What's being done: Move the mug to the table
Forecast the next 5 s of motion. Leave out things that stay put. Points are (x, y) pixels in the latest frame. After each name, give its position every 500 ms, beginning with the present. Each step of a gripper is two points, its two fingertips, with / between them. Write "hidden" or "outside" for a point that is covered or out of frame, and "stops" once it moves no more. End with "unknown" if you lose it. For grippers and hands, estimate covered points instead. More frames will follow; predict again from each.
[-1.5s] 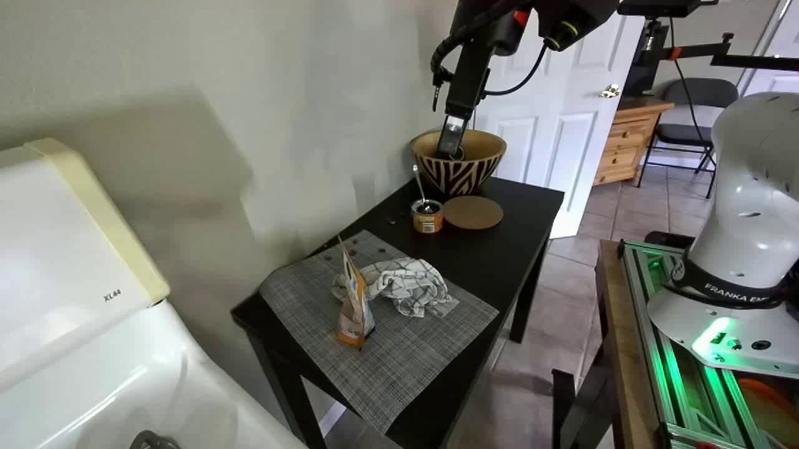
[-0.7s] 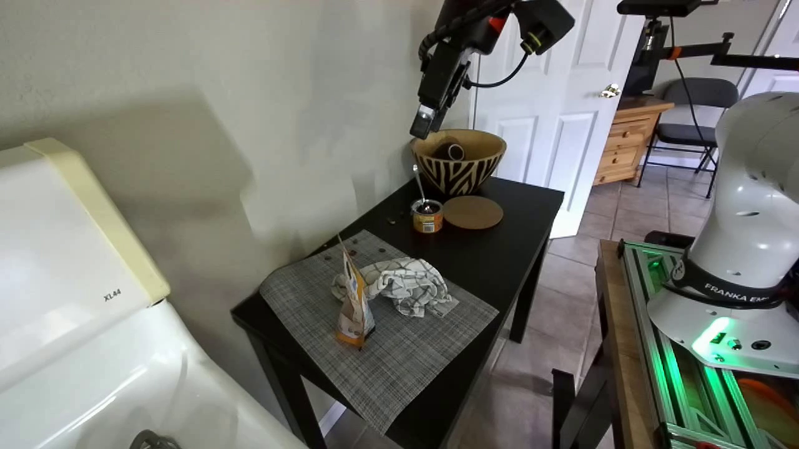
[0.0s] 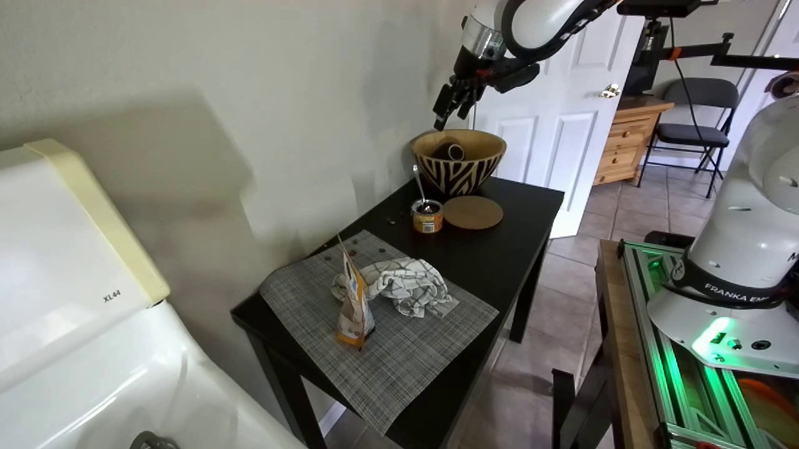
gripper: (460, 117)/(439, 129) (488, 86)/(467, 105) (488, 81)/(467, 101) (493, 111)/(482, 131) (479, 105)/(471, 126) (470, 109)/(464, 131) (453, 135)/(450, 156) (442, 134)/(441, 155) (439, 134)/(439, 153) (438, 137)/(440, 157) (436, 145)/(439, 158)

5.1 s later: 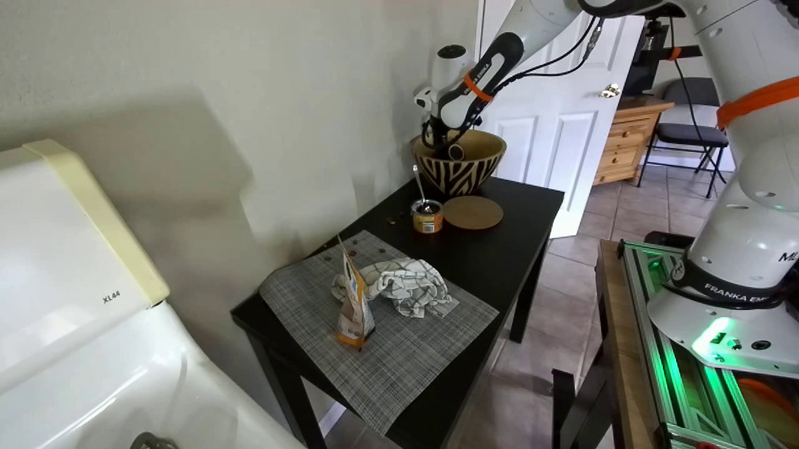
gripper: (437, 147)/(440, 158) (435, 150)/(441, 159) (436, 156)/(439, 161) (438, 154)/(440, 158) (452, 141)/(453, 145) (450, 142)/(451, 146) (446, 144)/(446, 149) (450, 143)/(449, 148) (456, 136)/(453, 152) (451, 141)/(450, 153) (441, 148)/(442, 152)

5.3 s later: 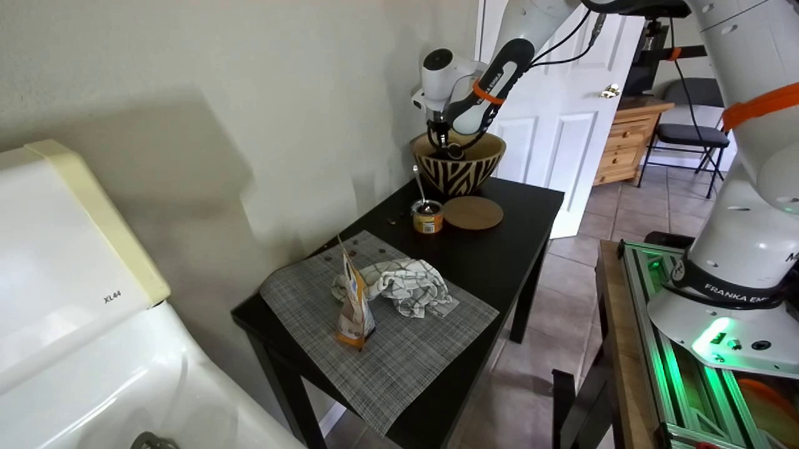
black round mug: (446, 158) (446, 157) (446, 157) (446, 157) (446, 157) (447, 156) (447, 154) (448, 148) (447, 143) (444, 137) (440, 133)
gripper: (443, 147)/(443, 147) (442, 135)/(442, 144) (440, 141)/(442, 160) (435, 146)/(436, 160) (434, 146)/(436, 160) (436, 149)/(437, 154) (437, 148)/(438, 153) (443, 134)/(444, 139) (441, 130)/(441, 135) (439, 123)/(439, 128) (436, 117)/(437, 122)

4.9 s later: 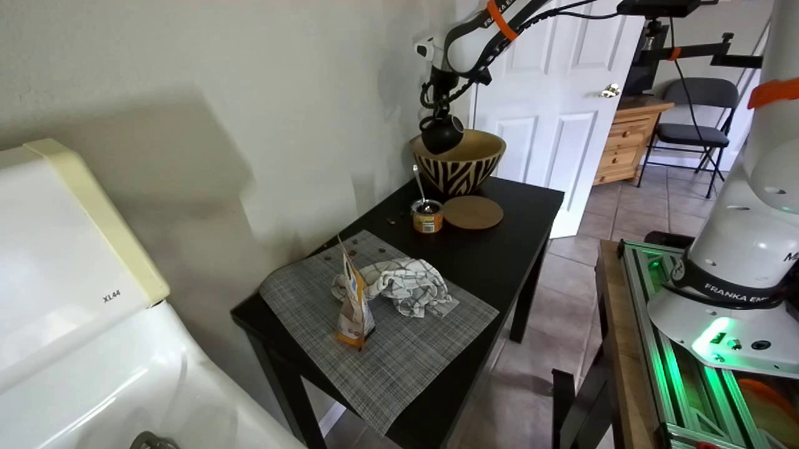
black round mug: (441, 133) (437, 128) (429, 128) (428, 137) (426, 145) (423, 162) (429, 186) (441, 202) (453, 212) (465, 216) (471, 221)
gripper: (436, 118)/(437, 123) (432, 111)/(433, 116) (423, 112)/(426, 117) (422, 120)/(425, 125) (419, 128)/(423, 134) (417, 147)/(423, 152) (422, 172)/(429, 176) (436, 190)/(444, 193) (448, 201)/(456, 203) (461, 205)/(470, 206) (465, 210)/(474, 211)

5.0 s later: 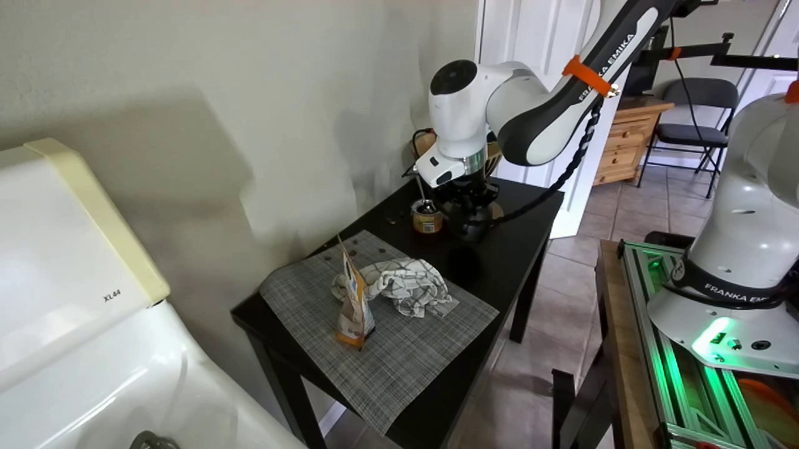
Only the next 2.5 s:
gripper: (465, 210)/(474, 211) (482, 214)/(490, 214) (472, 215)/(480, 216) (456, 216)/(464, 218) (443, 221)/(452, 224) (423, 215)/(449, 223)

